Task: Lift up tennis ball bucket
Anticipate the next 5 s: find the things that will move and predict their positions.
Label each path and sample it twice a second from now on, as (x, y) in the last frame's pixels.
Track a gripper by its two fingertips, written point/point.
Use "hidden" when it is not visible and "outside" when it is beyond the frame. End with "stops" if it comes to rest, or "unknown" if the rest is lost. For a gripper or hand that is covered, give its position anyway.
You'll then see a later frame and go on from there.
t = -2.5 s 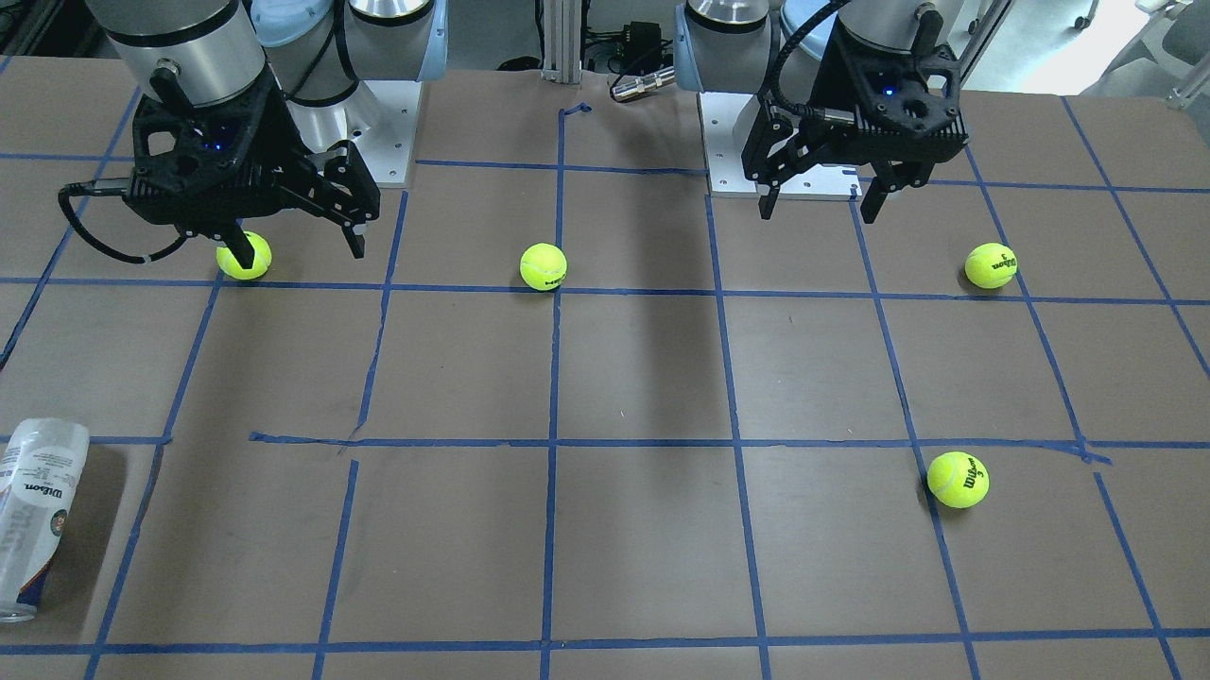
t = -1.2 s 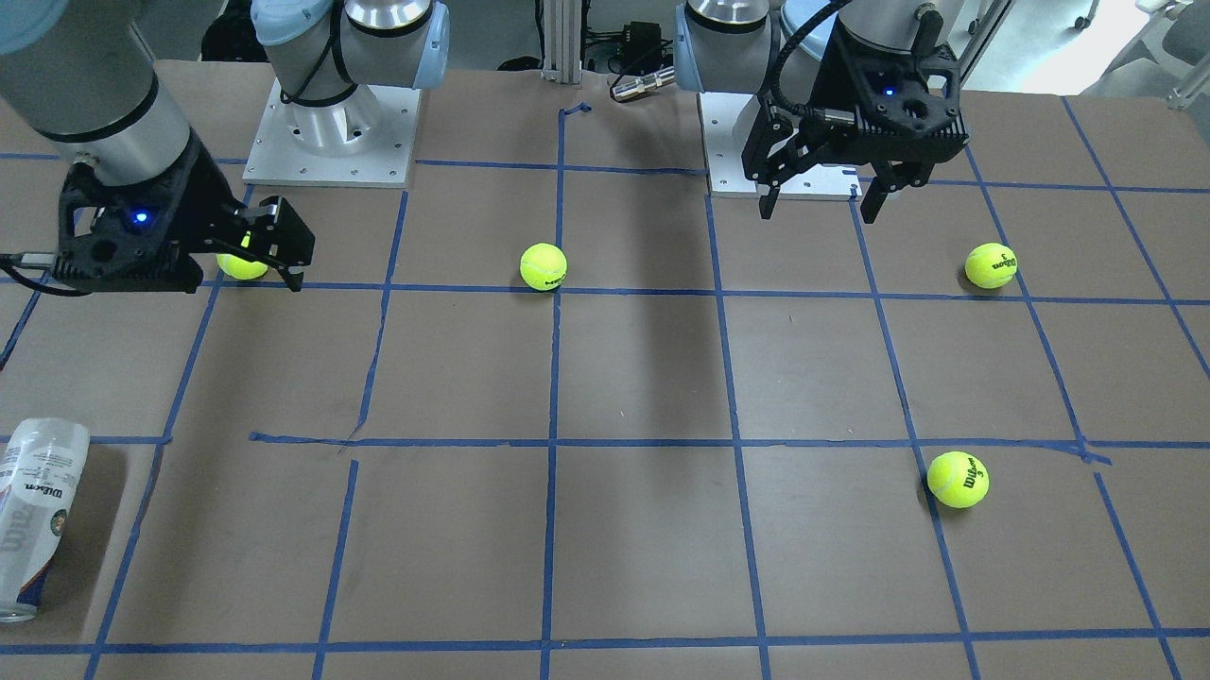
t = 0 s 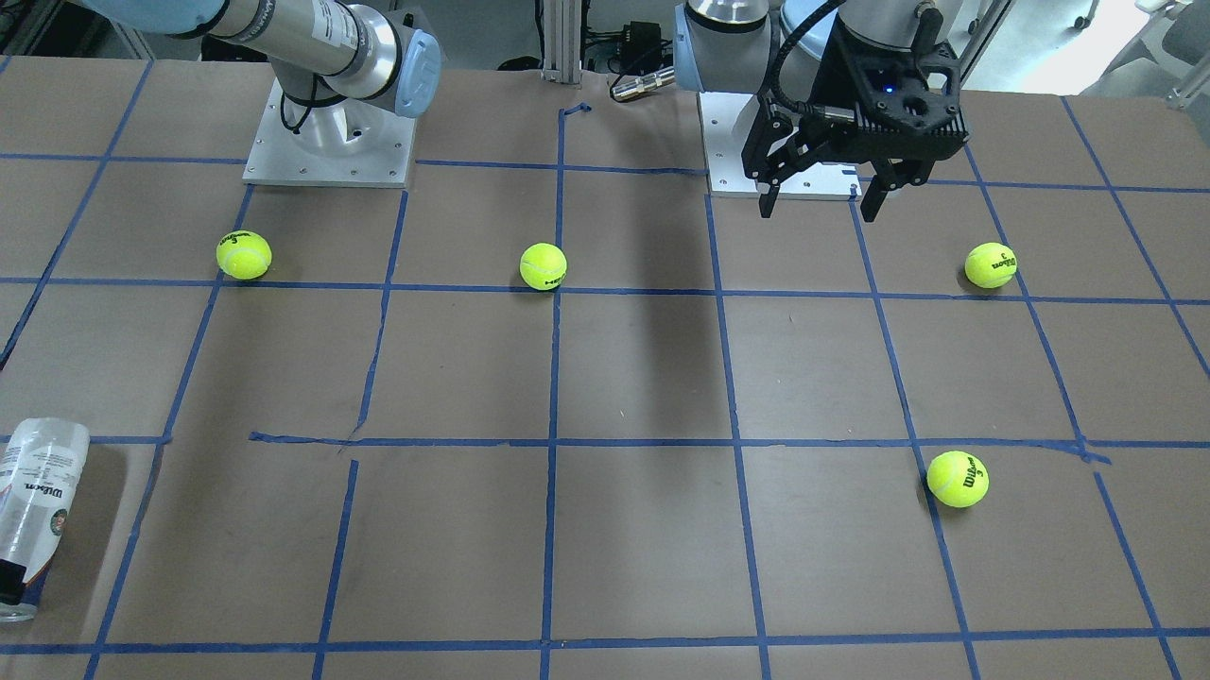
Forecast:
white tennis ball can: (32, 519) (32, 519) (31, 519) (27, 519) (74, 509) (195, 484) (315, 458) (402, 446) (488, 434) (561, 424) (586, 420)
robot's right gripper: (18, 591)/outside (40, 607)/outside (49, 603)/outside (45, 600)/outside (40, 587)/outside (165, 561)/(88, 585) (374, 493)/(308, 535) (514, 452)/(473, 504) (586, 437)/(570, 487) (640, 409)/(636, 456) (661, 396)/(661, 448)

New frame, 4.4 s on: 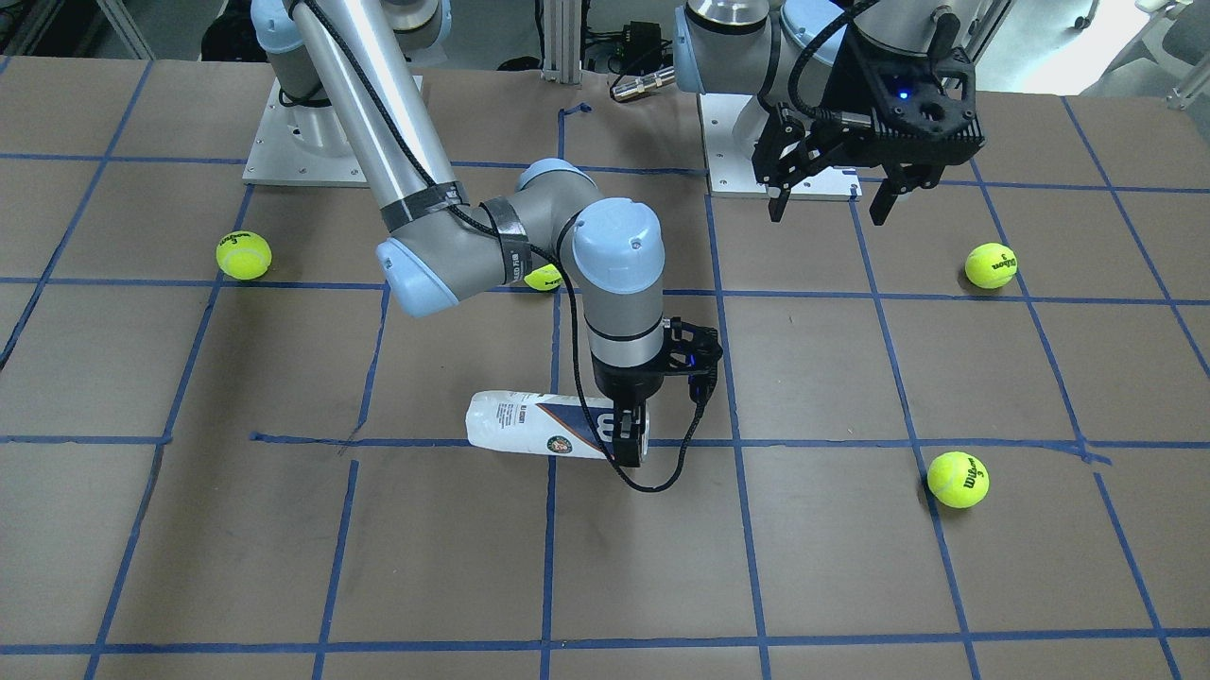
white tennis ball can: (556, 425) (583, 420) stops
robot's left gripper: (869, 221)/(776, 219) (870, 221)/(777, 219) (870, 221)/(777, 219) (870, 221)/(777, 219) (870, 221)/(777, 219) (871, 221)/(777, 219) (870, 221)/(777, 219) (871, 222)/(778, 219) (871, 221)/(778, 219) (868, 224)/(776, 221) (848, 251)/(761, 245)
robot's right gripper: (636, 413)/(630, 460) (657, 399)/(657, 448) (658, 396)/(658, 456) (602, 402)/(587, 470) (449, 396)/(399, 468) (333, 335)/(251, 391) (327, 243)/(229, 274) (374, 228)/(277, 250) (360, 224)/(262, 235) (350, 221)/(250, 226) (352, 223)/(252, 228)

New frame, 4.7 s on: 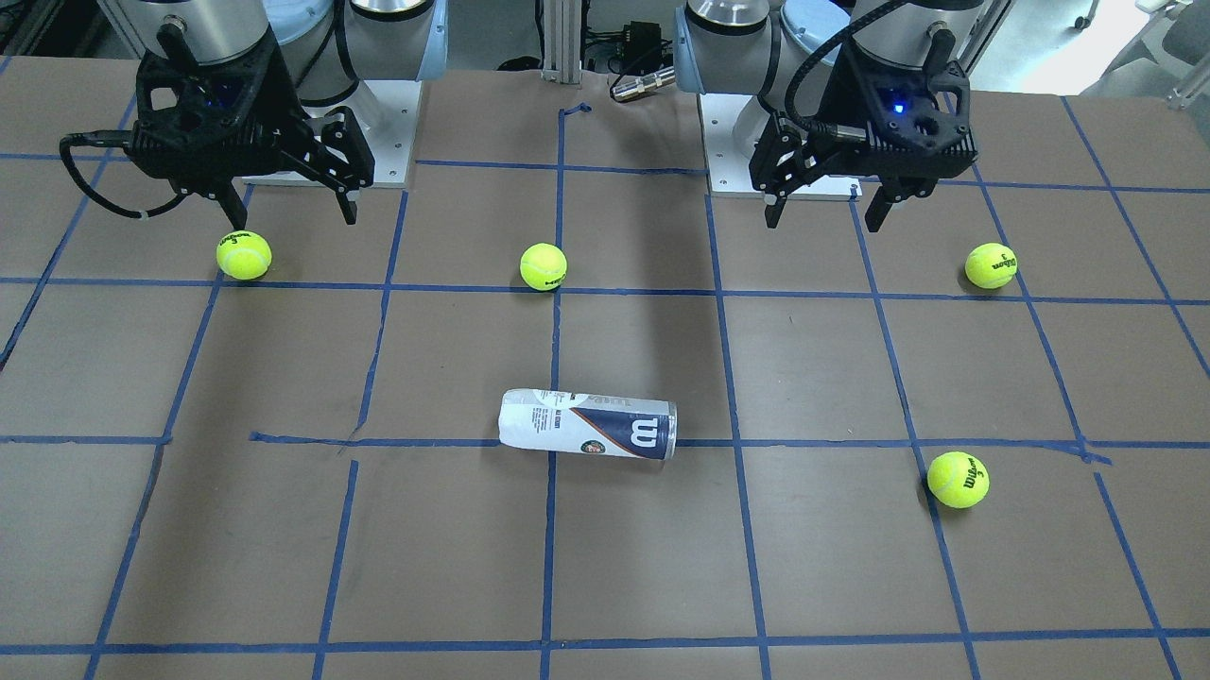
robot's left gripper: (864, 228)/(773, 225) (826, 275)/(742, 265) (765, 364)/(693, 351) (715, 393)/(651, 374) (715, 418)/(662, 391) (688, 439)/(647, 416) (679, 441)/(641, 422) (671, 436)/(638, 424) (653, 432)/(638, 428) (645, 427)/(642, 427) (642, 422)/(640, 422)

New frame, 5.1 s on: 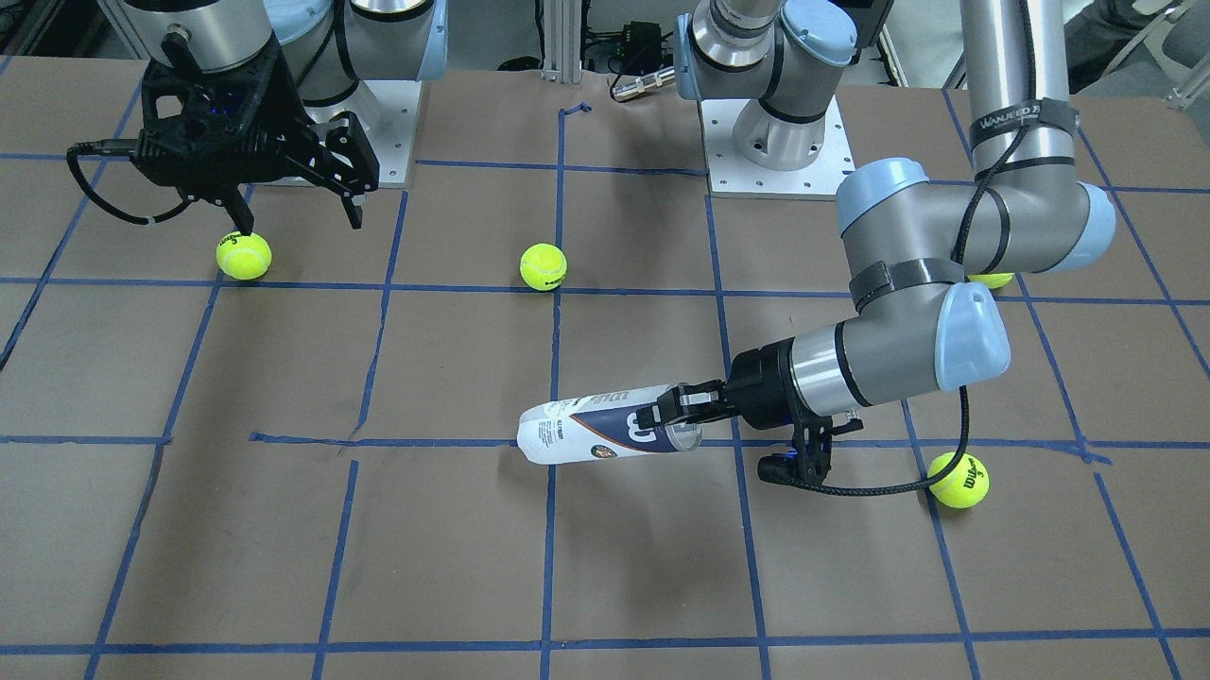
white tennis ball can: (609, 425) (661, 436) (713, 446) (752, 470) (781, 507) (792, 520) (785, 517) (754, 515) (732, 514) stops
robot's left gripper: (642, 421)/(639, 421) (662, 423)/(657, 423) (700, 417)/(695, 417) (751, 441)/(745, 441) (761, 486)/(755, 486) (795, 501)/(790, 501) (757, 494)/(752, 493) (710, 483)/(701, 482) (740, 473)/(660, 467) (758, 448)/(661, 440) (754, 303)/(656, 288)

